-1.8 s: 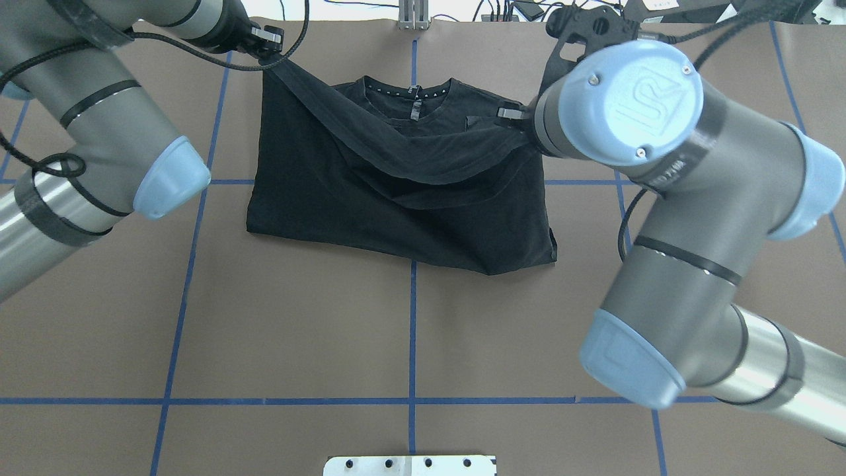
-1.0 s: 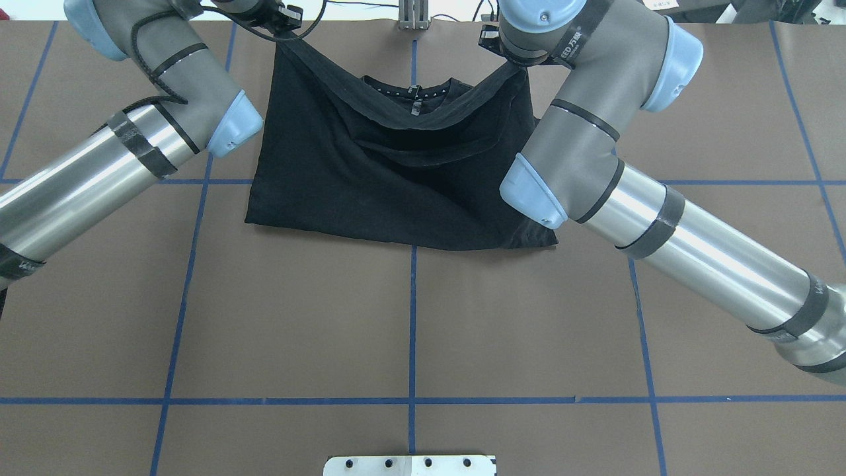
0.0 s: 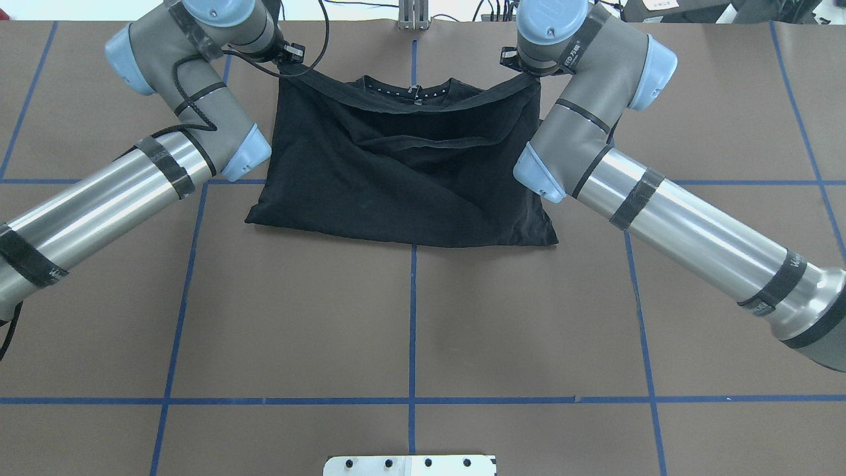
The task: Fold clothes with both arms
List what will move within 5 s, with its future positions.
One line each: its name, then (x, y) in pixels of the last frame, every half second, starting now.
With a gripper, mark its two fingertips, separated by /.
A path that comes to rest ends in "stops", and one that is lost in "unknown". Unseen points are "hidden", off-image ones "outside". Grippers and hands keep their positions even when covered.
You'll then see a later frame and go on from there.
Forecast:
black T-shirt: (403, 164) (407, 164) (407, 164) (407, 164) (407, 164) (407, 164) (407, 164) (407, 164) (407, 164) (400, 159) (346, 158)
robot's left gripper: (278, 63)/(278, 63) (277, 65)/(278, 65) (259, 44)/(299, 58) (224, 86)/(268, 102) (252, 164)/(291, 176) (246, 191)/(284, 203) (239, 211)/(273, 222) (251, 218)/(276, 225) (264, 219)/(266, 220) (249, 203)/(250, 203) (175, 116)/(176, 116)
robot's right gripper: (541, 73)/(542, 73) (548, 79)/(550, 79) (530, 69)/(568, 69) (522, 77)/(569, 77) (520, 88)/(568, 88) (520, 89)/(568, 88) (521, 89)/(569, 89) (522, 90)/(569, 89) (523, 90)/(570, 90) (520, 93)/(567, 93) (513, 98)/(560, 98)

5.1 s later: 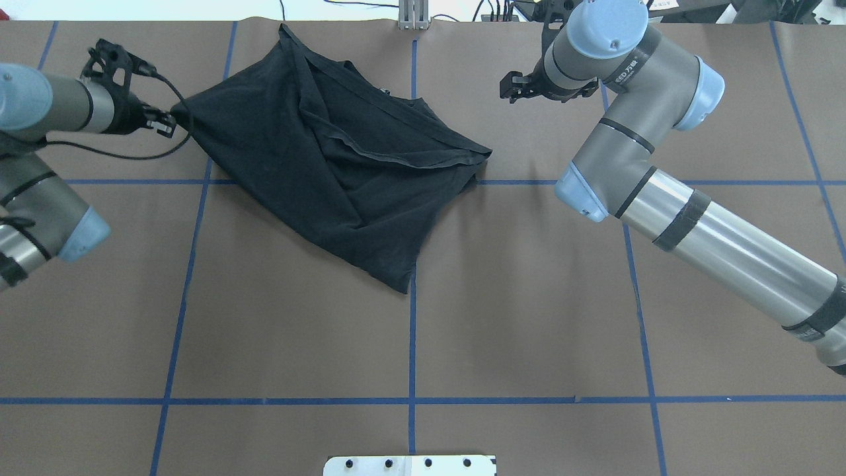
black T-shirt: (336, 157) (315, 136) (313, 136) (313, 136) (313, 136) (313, 136) (313, 136) (313, 136) (313, 136) (334, 153) (363, 176)
robot's left gripper: (170, 98)/(171, 99) (184, 45)/(186, 46) (153, 37)/(183, 56) (132, 47)/(171, 72) (130, 50)/(170, 72) stops
robot's right gripper: (511, 99)/(558, 98) (499, 103)/(546, 103) (454, 90)/(502, 93) (399, 78)/(444, 85) (393, 99)/(434, 105) (396, 114)/(432, 118) (398, 117)/(427, 121) (399, 121)/(416, 124) (398, 121)/(399, 122) (396, 127)/(397, 127) (440, 180)/(442, 180)

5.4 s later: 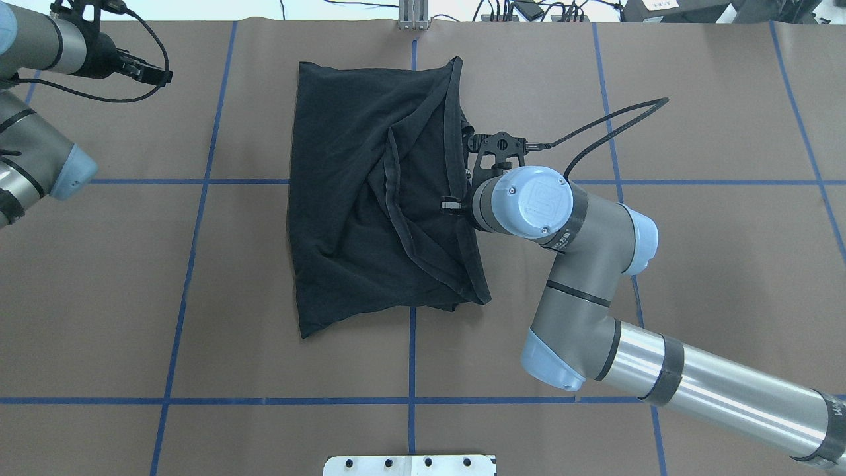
robot's right gripper: (465, 208)/(467, 208) (463, 203)/(478, 204) (404, 192)/(456, 193) (378, 200)/(425, 196) (386, 216)/(428, 210) (383, 224)/(416, 218) (395, 227)/(407, 225) (403, 222)/(404, 222) (424, 202)/(424, 202) (483, 231)/(483, 231) (499, 247)/(500, 247)

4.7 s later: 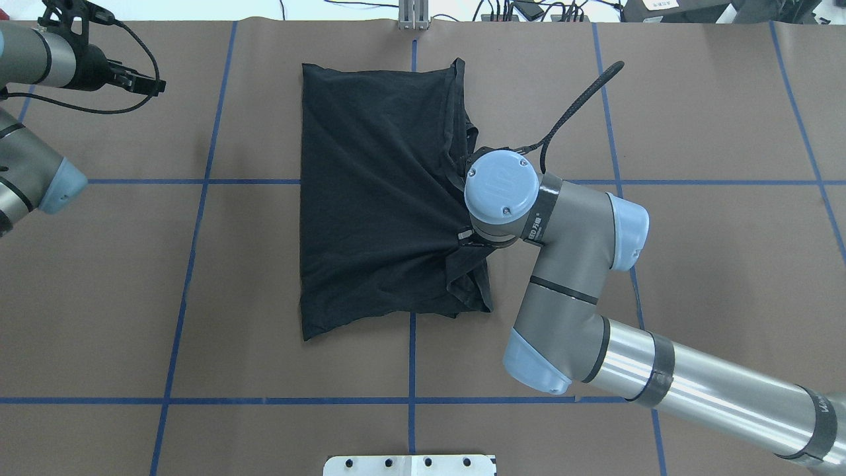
robot's left gripper: (122, 67)/(163, 86) (123, 67)/(164, 86) (124, 68)/(164, 87) (133, 66)/(174, 81) (150, 86)/(190, 96) (157, 93)/(197, 103) stops
robot's right gripper: (494, 239)/(494, 239) (499, 247)/(501, 246) (483, 232)/(512, 227) (453, 220)/(504, 216) (435, 238)/(483, 240) (448, 252)/(486, 256) (445, 275)/(481, 280) (446, 282)/(474, 287) (460, 279)/(460, 279) (476, 276)/(476, 276) (521, 290)/(521, 290)

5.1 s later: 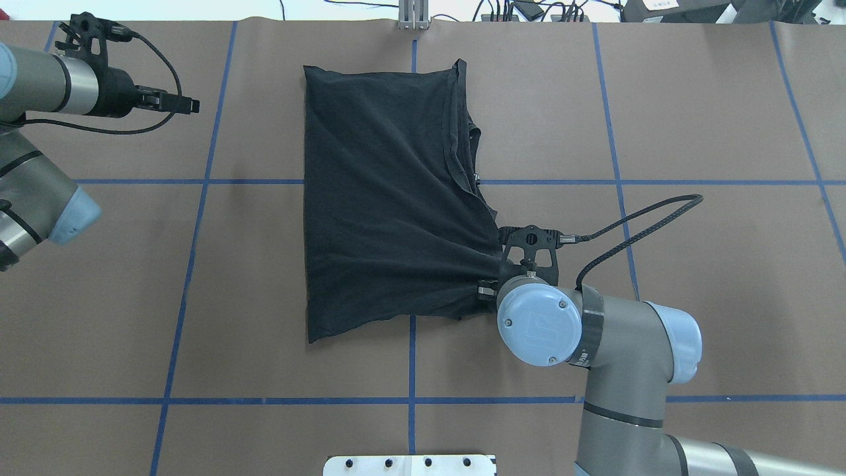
robot's left gripper: (158, 97)/(198, 107) (165, 94)/(205, 103) (203, 134)/(244, 137) (252, 232)/(296, 230) (286, 305)/(331, 300) (299, 335)/(342, 329) (312, 336)/(348, 331) (322, 335)/(343, 332) (332, 332)/(334, 332) stops
robot's right gripper: (522, 291)/(523, 291) (498, 271)/(528, 272) (487, 259)/(542, 258) (492, 262)/(546, 259) (499, 265)/(552, 261) (500, 264)/(553, 260) (500, 264)/(553, 260) (501, 264)/(554, 261) (499, 263)/(551, 261) (468, 244)/(517, 250) (461, 249)/(503, 263)

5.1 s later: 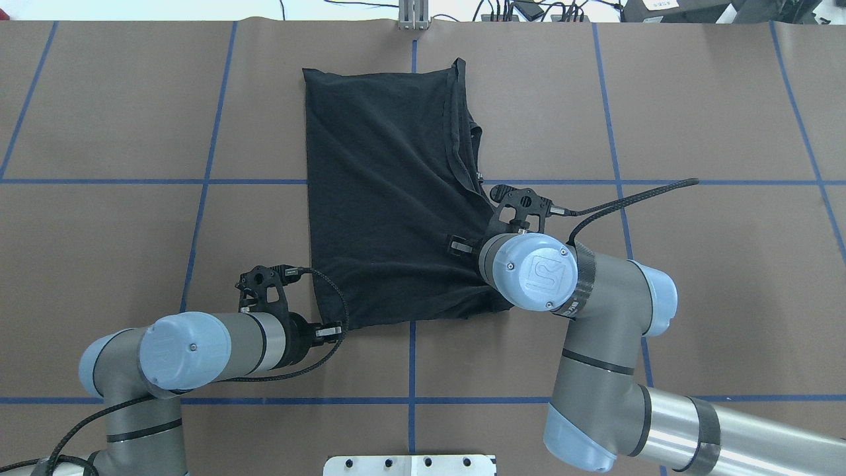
black T-shirt: (399, 200) (399, 200) (399, 200) (399, 200) (399, 200) (399, 201) (398, 217) (400, 254) (407, 268) (401, 248) (397, 234)
robot's left gripper: (333, 332)/(335, 332) (333, 332)/(334, 332) (334, 333)/(335, 332) (334, 333)/(336, 332) (335, 332)/(337, 332) (337, 331)/(339, 331) (336, 334)/(338, 333) (327, 349)/(329, 349) (329, 321)/(331, 321) (323, 241)/(325, 241) (304, 167)/(306, 166)
robot's right gripper: (460, 252)/(502, 267) (455, 274)/(496, 291) (454, 282)/(496, 298) (461, 284)/(486, 294) (470, 287)/(472, 288) (464, 278)/(466, 279) (468, 292)/(469, 293) (486, 350)/(488, 351) (493, 317)/(495, 318) (466, 252)/(468, 253) (461, 201)/(463, 202)

